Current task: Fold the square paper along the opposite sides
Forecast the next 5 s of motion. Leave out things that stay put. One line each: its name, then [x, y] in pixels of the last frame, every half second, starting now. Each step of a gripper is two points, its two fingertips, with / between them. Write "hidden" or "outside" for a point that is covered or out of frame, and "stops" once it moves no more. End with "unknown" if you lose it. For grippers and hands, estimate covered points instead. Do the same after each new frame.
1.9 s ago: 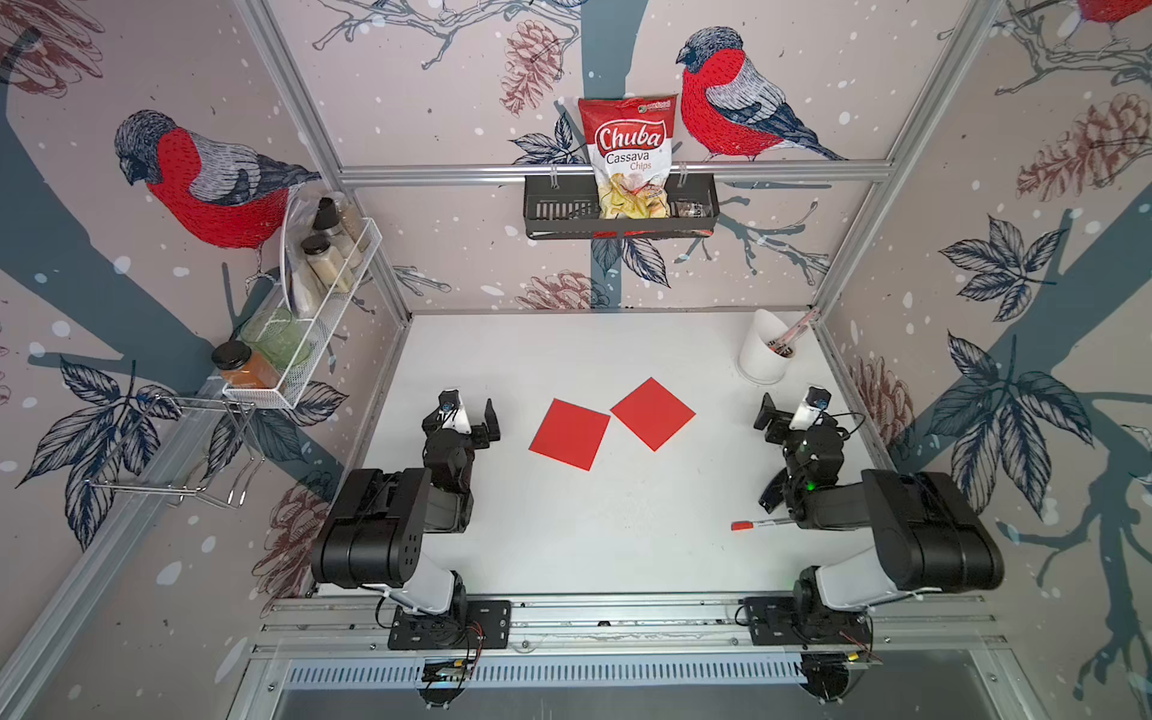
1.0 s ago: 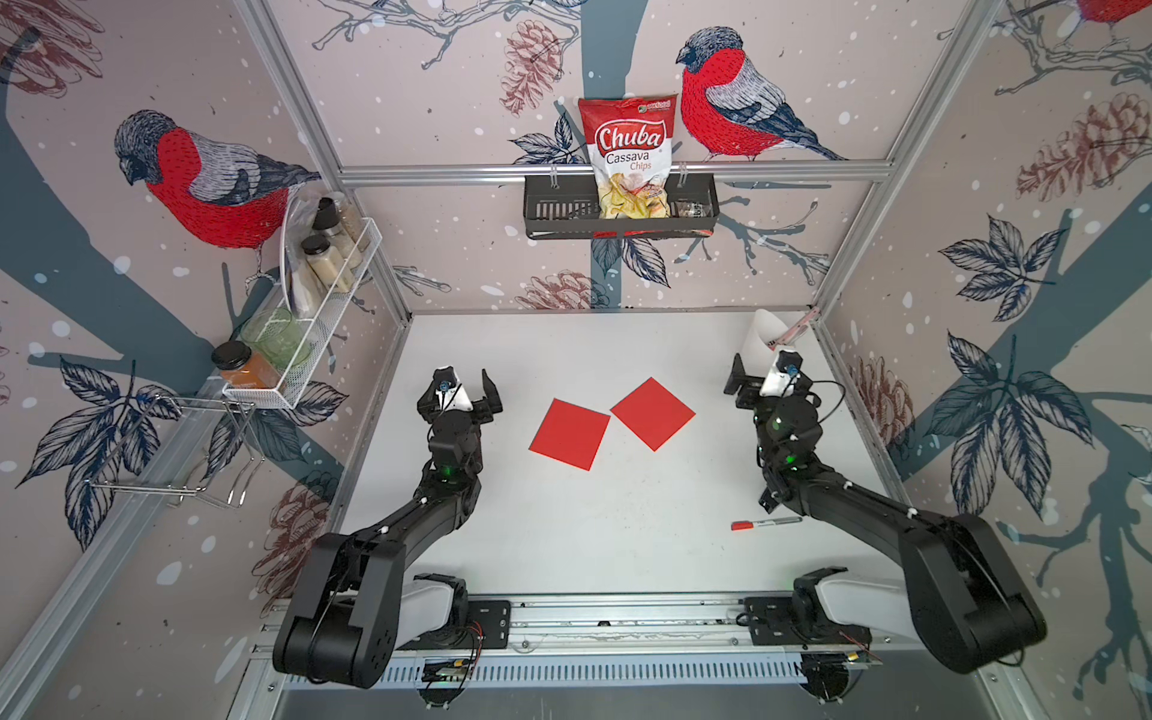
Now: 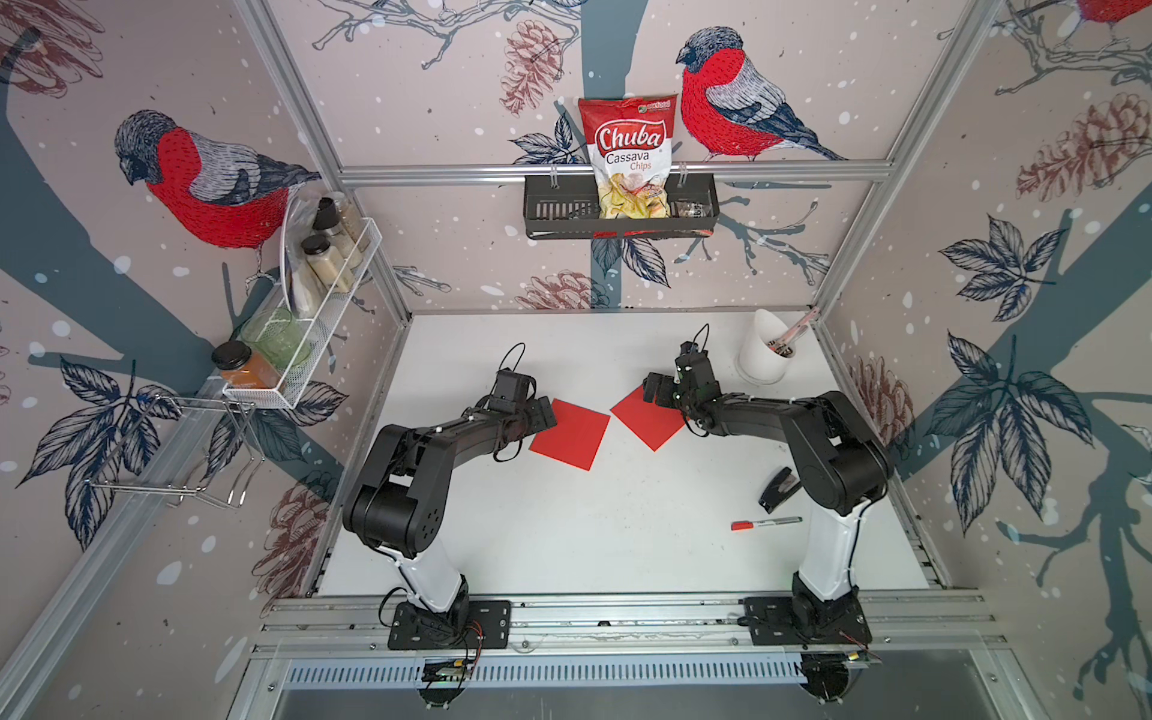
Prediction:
red square paper: [571, 434] [572, 434] [575, 435] [574, 436] [574, 436] [574, 436] [568, 431] [564, 435] [563, 419] [571, 385] [578, 368]
red square paper: [652, 414] [652, 414] [654, 408] [662, 397] stops
robot's left gripper: [516, 426]/[550, 413] [533, 441]/[565, 429] [540, 455]/[572, 442] [530, 445]/[565, 432] [528, 443]/[561, 432] [536, 439]/[567, 427] [538, 440]/[568, 429] [540, 440]/[560, 432] [546, 434]/[556, 430] [560, 377]/[569, 372] [563, 367]/[569, 362]
robot's right gripper: [643, 383]/[677, 389] [636, 369]/[671, 372] [631, 401]/[663, 399] [643, 379]/[675, 380] [623, 374]/[655, 377] [593, 423]/[616, 425] [577, 425]/[597, 425] [570, 420]/[588, 423] [592, 401]/[613, 407] [610, 365]/[619, 378] [602, 365]/[601, 375]

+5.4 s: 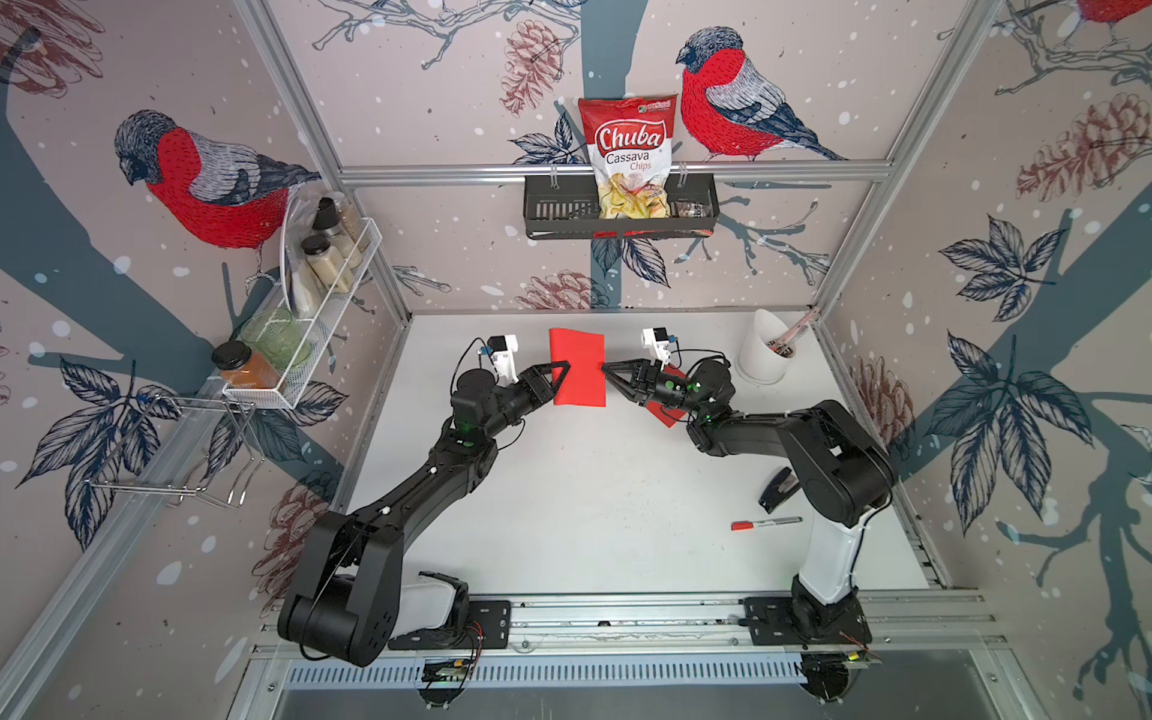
red square paper: [578, 367] [584, 350] [594, 345] [595, 350] [583, 357] [588, 360] [588, 363] [585, 359] [583, 361] [608, 369] [610, 370]
robot's left gripper: [561, 369]/[568, 364] [556, 366]/[566, 359] [550, 353]/[560, 346] [561, 367]/[560, 363] [560, 369]/[561, 367] [559, 367]/[560, 367] [560, 370]/[561, 369] [559, 370]/[559, 370] [559, 361]/[560, 361] [594, 378]/[594, 378] [582, 360]/[582, 360]
robot's right gripper: [602, 367]/[601, 371] [603, 364]/[602, 364] [609, 335]/[609, 335] [606, 350]/[606, 349] [602, 353]/[602, 353] [618, 354]/[618, 354] [622, 356]/[623, 356] [623, 357]/[623, 357] [634, 351]/[640, 349] [621, 356]/[630, 356] [624, 363]/[622, 358]

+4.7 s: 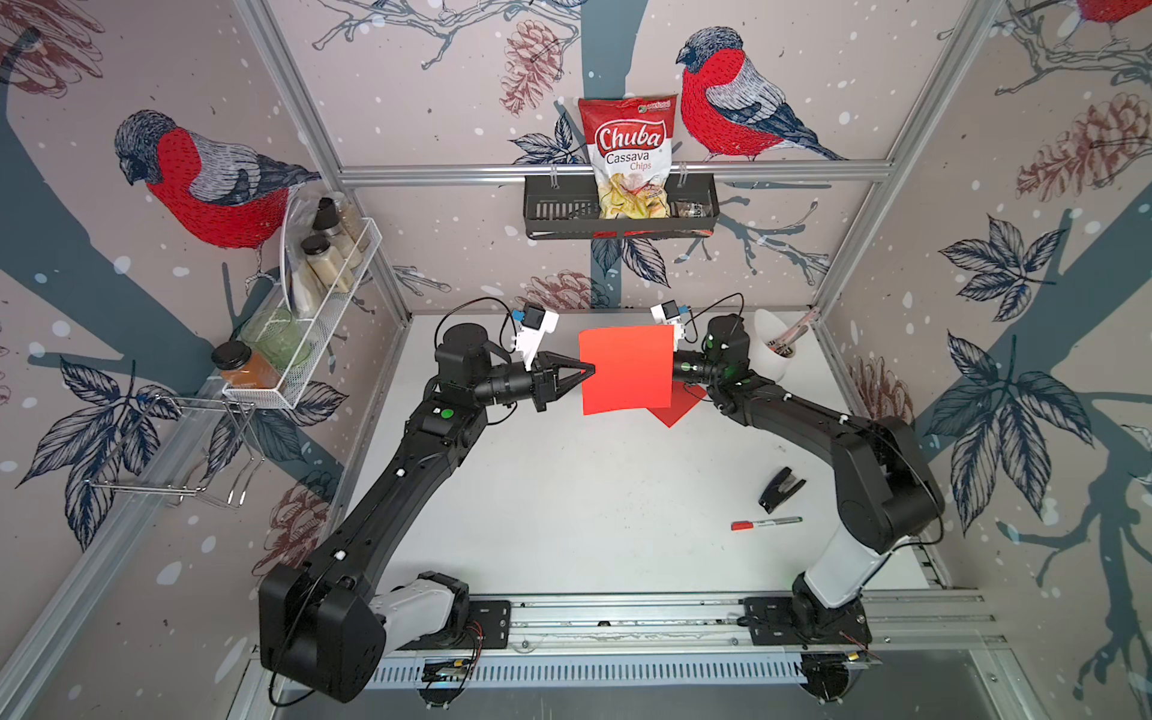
red square paper: [626, 369] [599, 371] [598, 379] stops
robot's left gripper: [593, 368]/[593, 368] [581, 362]/[581, 362] [582, 373]/[583, 373] [594, 386]/[594, 386] [596, 386]/[597, 391] [597, 382]/[598, 387] [597, 382]/[598, 386] stops
robot's right gripper: [615, 358]/[621, 358] [624, 372]/[618, 362] [610, 383]/[603, 368] [601, 380]/[596, 368] [603, 371]/[600, 365] [599, 373]/[597, 367] [596, 373]/[595, 366] [594, 367]/[594, 361] [595, 358]/[597, 354] stops

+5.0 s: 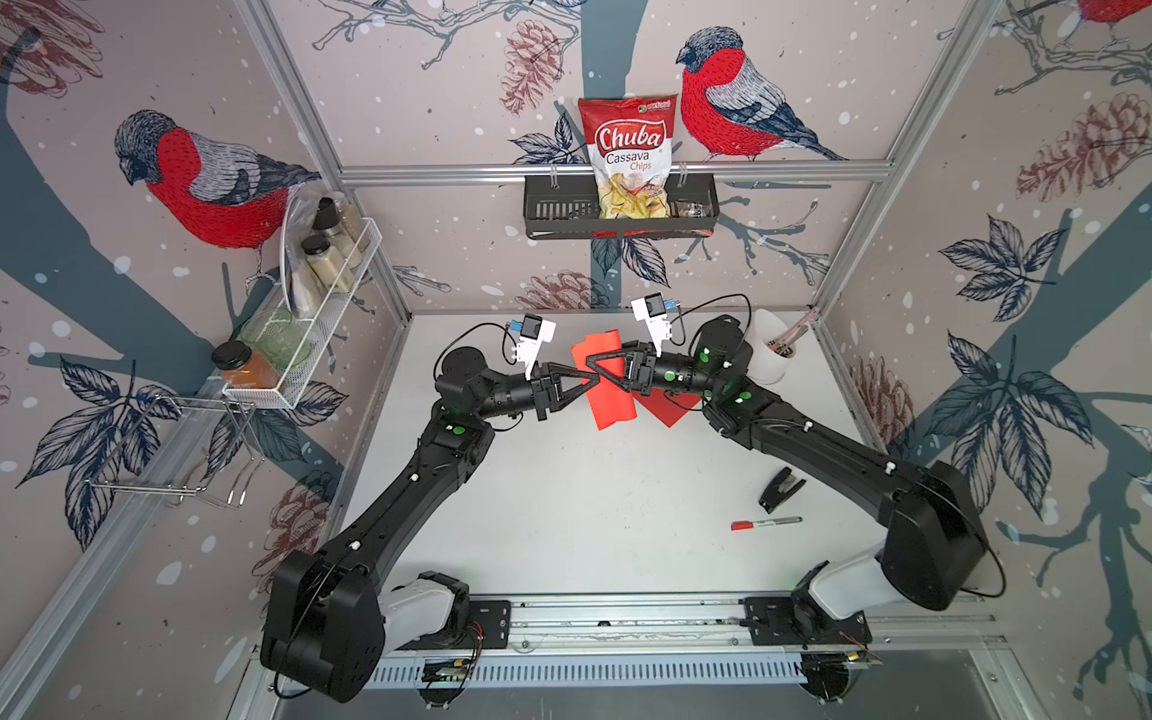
robot's right gripper: [588, 360]/[592, 354] [620, 369]/[615, 357] [623, 380]/[617, 371] [613, 380]/[611, 375] [604, 382]/[603, 378] [597, 387]/[597, 383] [609, 384]/[608, 376] [613, 388]/[609, 376] [613, 381]/[613, 381] [621, 367]/[617, 358] [622, 352]/[621, 350]

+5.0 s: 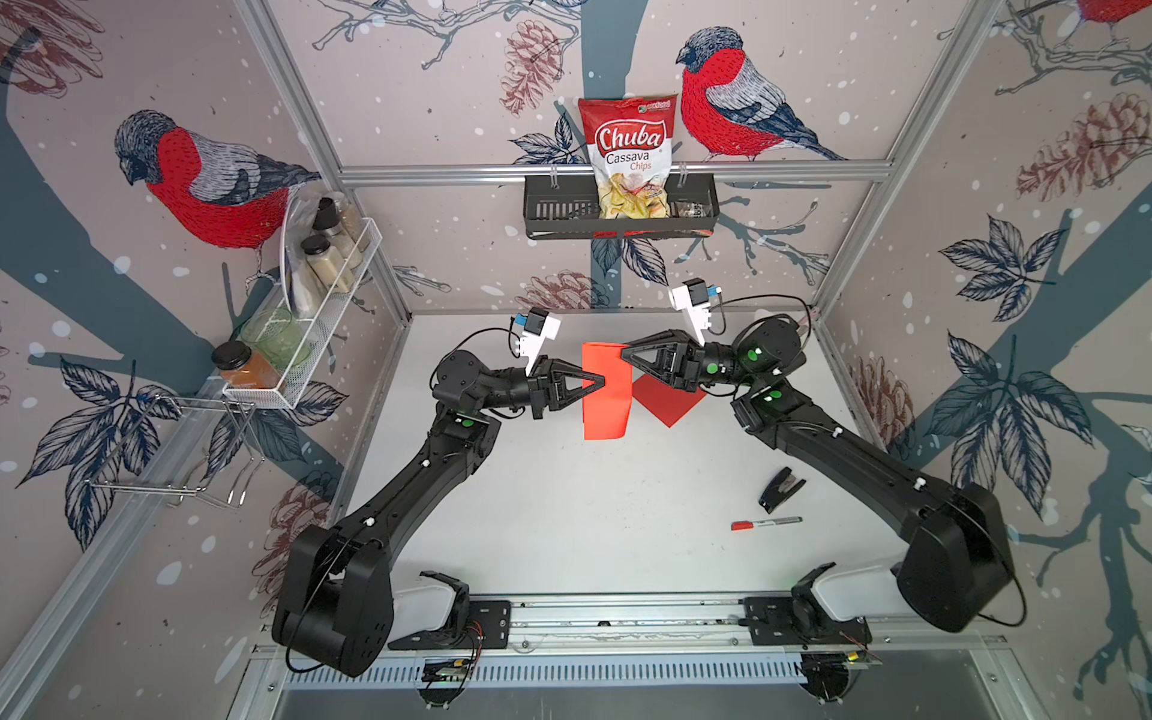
red square paper: [607, 391] [607, 389] [607, 389] [607, 389] [607, 387] [607, 421] [599, 459] stops
robot's left gripper: [604, 380]/[604, 380] [603, 378]/[603, 378] [603, 378]/[603, 378] [604, 378]/[604, 378] [604, 377]/[604, 377] [608, 403]/[608, 403] [602, 449]/[602, 449] [604, 461]/[604, 462] stops
robot's right gripper: [623, 353]/[621, 349] [618, 422]/[617, 403] [621, 422]/[620, 418] [622, 427]/[620, 408] [620, 425]/[620, 425] [644, 434]/[655, 415] [627, 458]/[632, 452] [611, 473]/[613, 471] stops

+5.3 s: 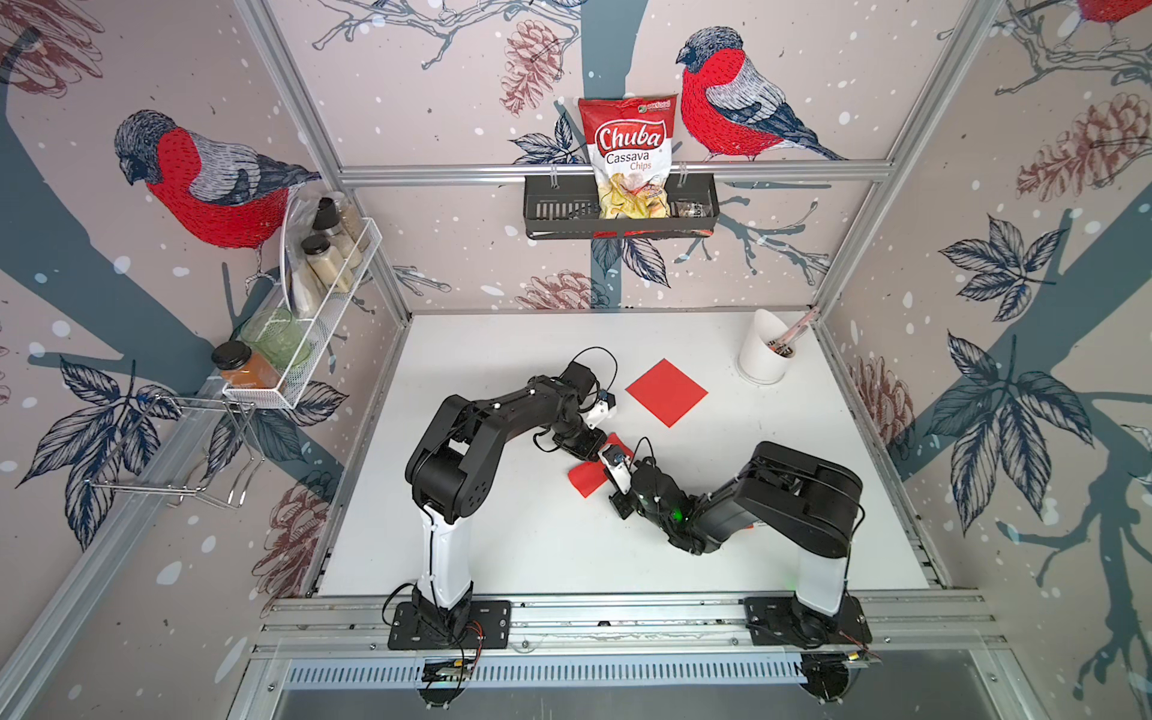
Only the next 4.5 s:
robot's left gripper: [598, 459]/[598, 459] [599, 460]/[599, 460] [594, 466]/[594, 466] [593, 465]/[593, 465] [593, 465]/[593, 465] [591, 464]/[591, 464] [574, 457]/[574, 457] stops
robot's right gripper: [607, 473]/[608, 472] [627, 465]/[628, 464] [625, 465]/[626, 464] [610, 470]/[611, 469] [617, 458]/[618, 458] [632, 449]/[633, 448] [600, 465]/[600, 464] [579, 472]/[579, 472] [579, 481]/[580, 480] [580, 490]/[581, 490]

